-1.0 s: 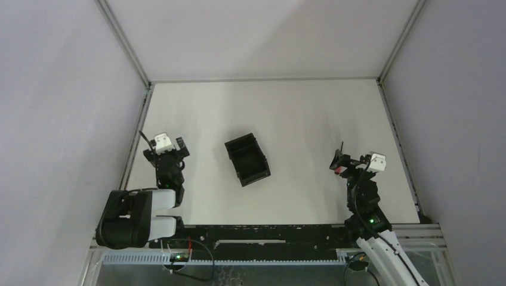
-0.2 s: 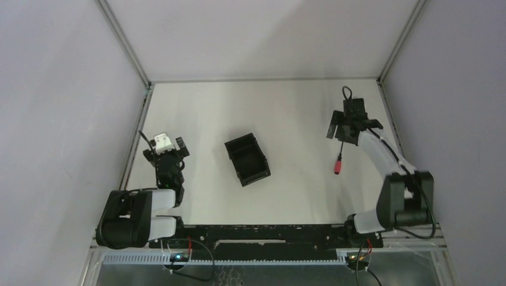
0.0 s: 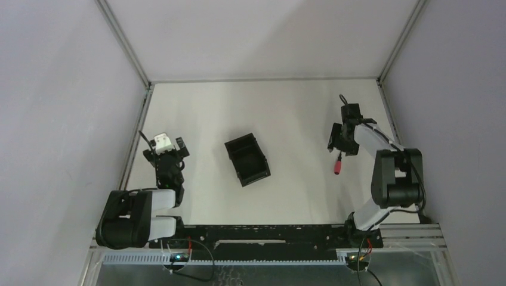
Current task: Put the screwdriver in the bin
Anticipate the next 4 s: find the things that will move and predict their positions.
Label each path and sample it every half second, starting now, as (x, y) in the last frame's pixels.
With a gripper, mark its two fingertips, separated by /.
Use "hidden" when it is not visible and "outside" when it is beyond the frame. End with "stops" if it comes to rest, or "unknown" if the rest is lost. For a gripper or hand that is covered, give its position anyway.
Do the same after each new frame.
red-handled screwdriver: (339, 160) (338, 160) (341, 132) (259, 137) (253, 156) (251, 163) stops
right gripper: (330, 151)/(345, 155) (335, 159)/(340, 160) (338, 132)/(343, 132) (256, 137)/(261, 135) (251, 156)/(255, 154) (248, 163)/(252, 160) (245, 150)/(258, 145) (305, 146)/(319, 148) (323, 161)/(335, 165)

